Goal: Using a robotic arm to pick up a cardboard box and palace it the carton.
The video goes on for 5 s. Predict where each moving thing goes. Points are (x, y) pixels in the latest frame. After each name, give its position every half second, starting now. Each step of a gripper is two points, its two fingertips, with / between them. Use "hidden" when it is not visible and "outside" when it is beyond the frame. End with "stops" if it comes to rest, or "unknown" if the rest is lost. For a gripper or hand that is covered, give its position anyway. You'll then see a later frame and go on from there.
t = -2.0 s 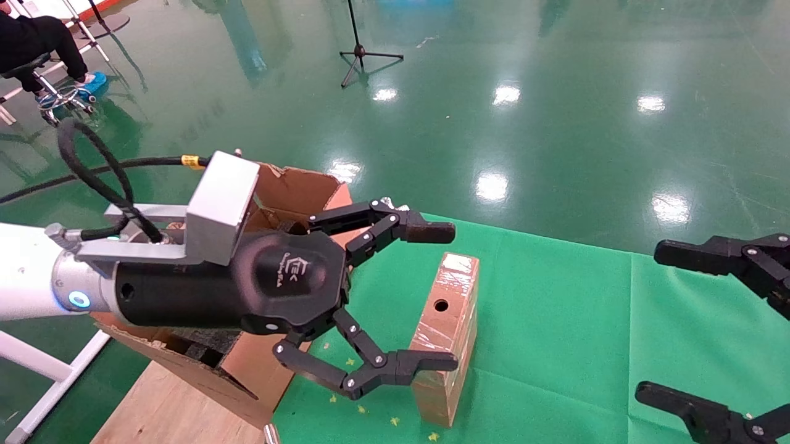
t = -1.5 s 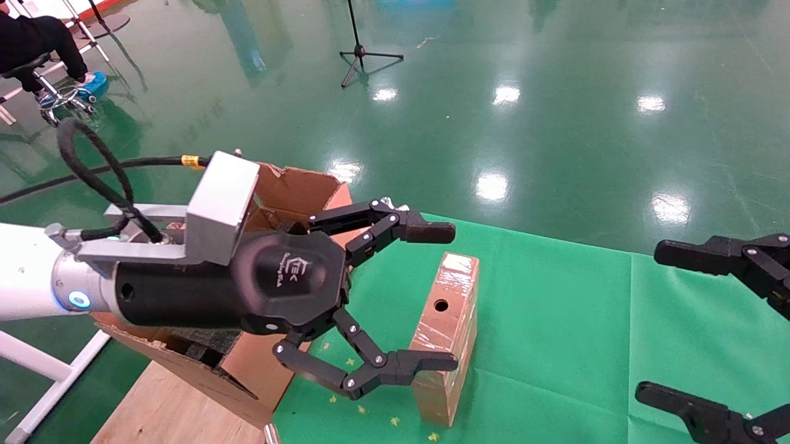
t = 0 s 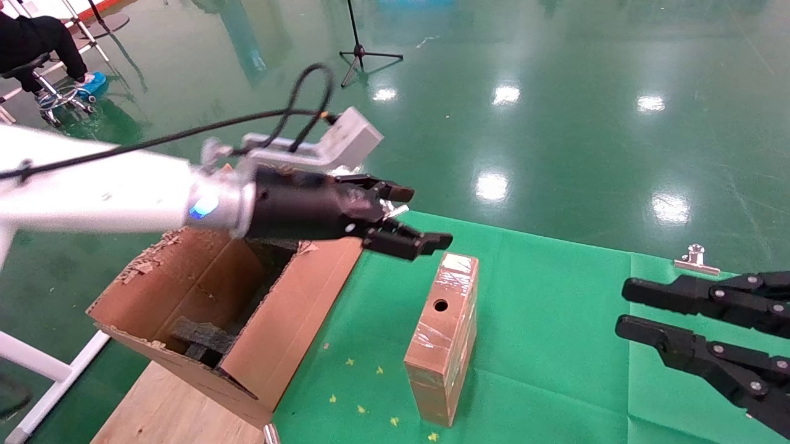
small taped cardboard box: (443, 339) (443, 339) (443, 339) (443, 339) (443, 339) (443, 339) (446, 348) (416, 268) (288, 235) (183, 212) (184, 248)
left gripper: (413, 194)/(452, 241) (445, 233)/(476, 248) (463, 267)/(493, 286) (463, 274)/(493, 293) (467, 270)/(497, 289) (469, 273)/(494, 287) (478, 276)/(496, 287) (430, 217)/(443, 224) (296, 184)/(305, 192) (186, 163)/(192, 171) (189, 208)/(195, 216)
right gripper: (623, 289)/(616, 326) (622, 301)/(620, 313) (622, 302)/(620, 313) (622, 302)/(619, 314) (623, 296)/(618, 319) (627, 277)/(616, 342) (644, 258)/(626, 376) (655, 252)/(636, 390) stops

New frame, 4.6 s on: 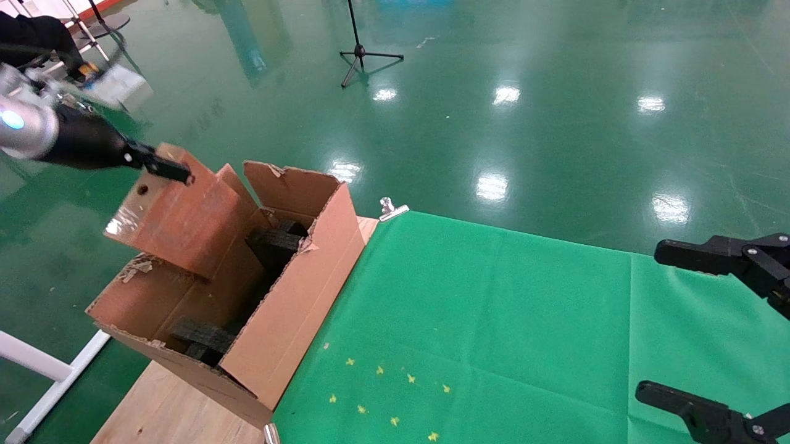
small taped cardboard box: (180, 213) (185, 255) (191, 279) (197, 292) (200, 302) (205, 305) (232, 301) (243, 300) stops
left gripper: (184, 169)/(190, 178) (190, 215)/(196, 223) (196, 242)/(203, 250) (206, 255)/(215, 265) (211, 265)/(223, 277) (212, 265)/(224, 276) (213, 218)/(233, 229) (214, 190)/(242, 204) (243, 172)/(279, 196) (306, 166)/(337, 201) (368, 177)/(392, 235)

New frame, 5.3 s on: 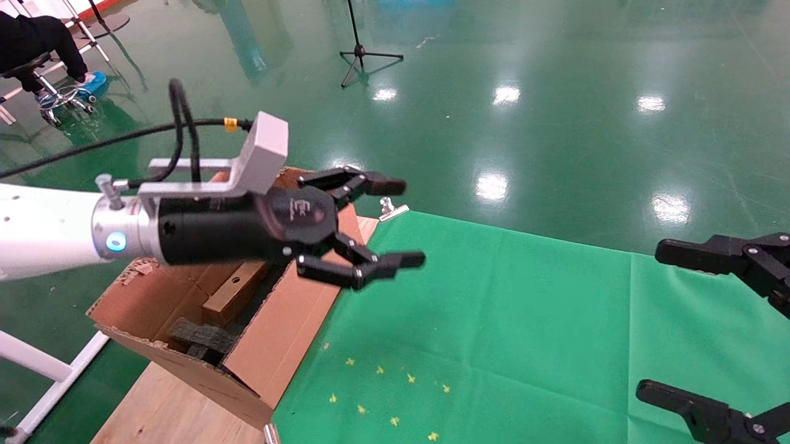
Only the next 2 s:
left gripper: (405, 186)/(425, 259) (422, 202)/(436, 294) (439, 218)/(447, 330) (456, 234)/(458, 365) (456, 233)/(458, 363)

